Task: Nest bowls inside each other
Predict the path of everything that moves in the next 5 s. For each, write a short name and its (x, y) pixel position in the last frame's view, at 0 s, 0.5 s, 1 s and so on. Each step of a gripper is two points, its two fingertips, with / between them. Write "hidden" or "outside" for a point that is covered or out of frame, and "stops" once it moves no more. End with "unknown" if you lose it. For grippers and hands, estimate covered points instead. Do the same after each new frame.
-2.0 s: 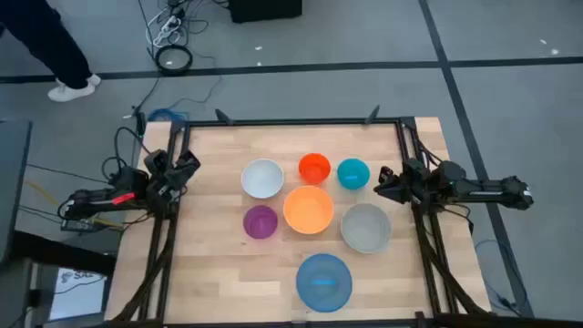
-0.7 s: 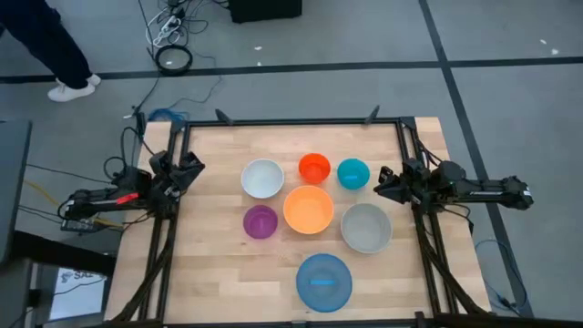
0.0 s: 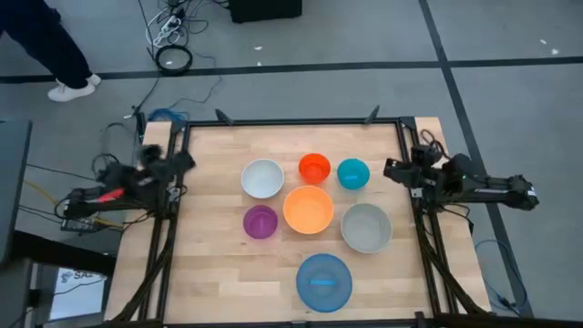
robot's left gripper: (191, 160)/(187, 162) (244, 168)/(244, 171) (265, 156)/(263, 160) (270, 155)/(268, 158) (270, 149)/(269, 152) (254, 157)/(255, 160) (243, 175)/(244, 178) (247, 182)/(248, 186) (247, 185)/(248, 189) (248, 185)/(249, 189) (254, 180)/(255, 184)
robot's right gripper: (389, 172)/(385, 171) (340, 161)/(340, 158) (302, 158)/(301, 156) (291, 147)/(289, 146) (287, 147)/(284, 142) (300, 159)/(301, 151) (339, 213)/(342, 204) (325, 229)/(323, 218) (311, 241)/(310, 230) (307, 237)/(307, 227) (306, 227)/(306, 226)

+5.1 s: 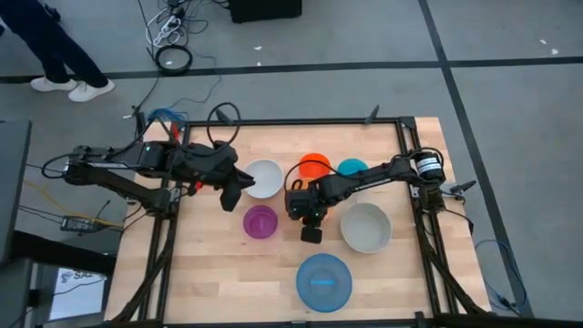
large orange bowl: (310, 202) (322, 234) (330, 261) (322, 273) stops
gray bowl: (366, 228) (366, 228) (366, 228) (366, 228) (366, 228) (366, 228) (366, 228) (362, 231) (350, 240) (339, 249) (329, 263)
robot's left gripper: (254, 178)/(255, 182) (257, 162)/(259, 166) (260, 159)/(262, 162) (260, 158)/(262, 162) (260, 158)/(262, 162) (260, 158)/(262, 162) (260, 158)/(262, 162) (260, 158)/(262, 162) (260, 158)/(262, 161) (263, 147)/(264, 150) (261, 147)/(263, 150)
robot's right gripper: (307, 224)/(307, 224) (324, 243)/(324, 243) (332, 283)/(332, 283) (324, 296)/(325, 290) (329, 287)/(331, 278) (356, 251)/(360, 244) (364, 256)/(368, 248) (367, 261)/(370, 254) (371, 253)/(371, 253) (337, 270)/(337, 270) (333, 283)/(334, 278)

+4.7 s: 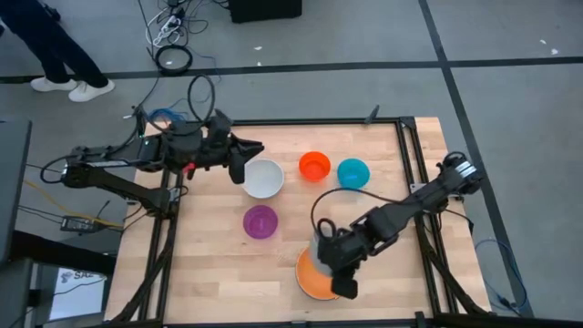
gray bowl: (334, 252) (325, 270) stops
white bowl: (262, 179) (262, 179) (262, 179) (262, 179) (262, 179) (262, 179) (262, 179) (262, 179) (262, 177) (280, 170) (303, 176)
robot's left gripper: (262, 144)/(264, 147) (261, 147)/(263, 151) (239, 157)/(241, 160) (245, 192)/(243, 196) (241, 188)/(240, 190) (241, 187)/(239, 189) (251, 180)/(247, 187) (245, 187)/(240, 193) (252, 186)/(247, 191) (260, 176)/(260, 176) (307, 197)/(307, 197)
robot's right gripper: (334, 278)/(334, 277) (332, 285)/(333, 277) (350, 229)/(356, 224) (358, 191)/(364, 188) (350, 188)/(356, 184) (348, 186)/(354, 182) (347, 185)/(353, 180) (347, 186)/(353, 181) (347, 186)/(353, 182) (352, 181)/(357, 177) (352, 170)/(357, 168)

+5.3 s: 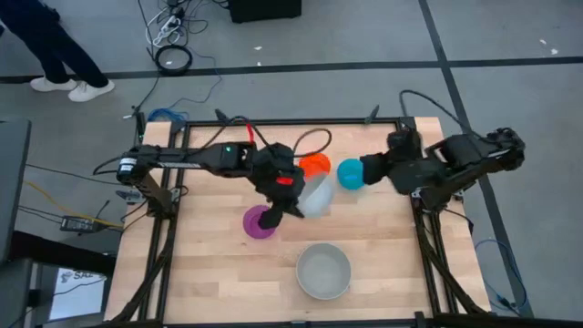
white bowl: (312, 195) (315, 235) (319, 256) (322, 268) stops
small red-orange bowl: (314, 166) (314, 166) (314, 166) (314, 166) (314, 166) (314, 166) (314, 166) (314, 166) (314, 166) (316, 168) (321, 179)
robot's left gripper: (304, 217)/(304, 217) (307, 252)/(307, 252) (313, 260)/(312, 261) (318, 267)/(317, 269) (332, 237)/(330, 239) (294, 166)/(294, 167) (255, 156)/(256, 158) (255, 149)/(256, 150) (254, 144)/(255, 146) (254, 144)/(255, 146) (246, 146)/(247, 148)
robot's right gripper: (361, 159)/(366, 158) (358, 161)/(361, 160) (351, 167)/(355, 166) (349, 170)/(353, 168) (358, 161)/(362, 158) (352, 161)/(355, 159) (312, 165)/(316, 161) (308, 177)/(314, 171) (303, 180)/(308, 173) (306, 186)/(310, 180) (312, 187)/(312, 187)

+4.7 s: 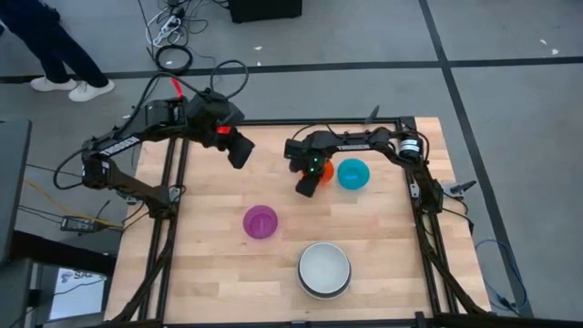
small red-orange bowl: (318, 169) (322, 185) (323, 227) (324, 263) (322, 269) stops
small purple bowl: (261, 221) (261, 221) (261, 221) (261, 221) (261, 221) (261, 221) (261, 221) (261, 221) (261, 221) (269, 221) (288, 221)
robot's left gripper: (252, 143)/(254, 145) (244, 147)/(245, 149) (241, 160)/(242, 162) (249, 169)/(250, 171) (242, 172)/(242, 174) (241, 188)/(242, 190) (258, 202)/(260, 203) (248, 205)/(253, 209) (248, 208)/(253, 212) (258, 218)/(258, 218) (289, 205)/(289, 205)
robot's right gripper: (310, 186)/(310, 186) (320, 202)/(320, 202) (330, 255)/(330, 255) (324, 281)/(324, 276) (327, 276)/(329, 268) (333, 206)/(337, 202) (333, 158)/(337, 156) (328, 162)/(332, 160) (329, 166)/(333, 163) (330, 166)/(334, 164) (335, 168)/(339, 166)

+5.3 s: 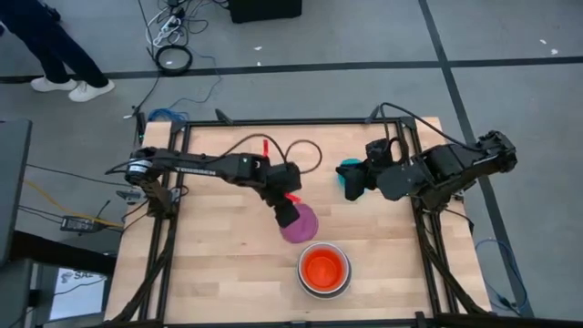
small purple bowl: (299, 223) (304, 249) (313, 263) (320, 267) stops
robot's left gripper: (292, 211)/(292, 211) (302, 237)/(302, 237) (310, 247)/(311, 250) (311, 248)/(312, 252) (310, 247)/(311, 251) (325, 205)/(324, 208) (317, 163)/(317, 168) (292, 159)/(294, 164) (291, 154)/(294, 160) (291, 152)/(294, 158) (291, 149)/(293, 155)
robot's right gripper: (336, 169)/(340, 167) (337, 175)/(340, 173) (335, 174)/(338, 172) (335, 174)/(338, 172) (341, 173)/(343, 171) (353, 159)/(355, 159) (338, 164)/(341, 161) (337, 176)/(343, 170) (341, 181)/(346, 174) (334, 186)/(339, 180) (341, 188)/(341, 188)

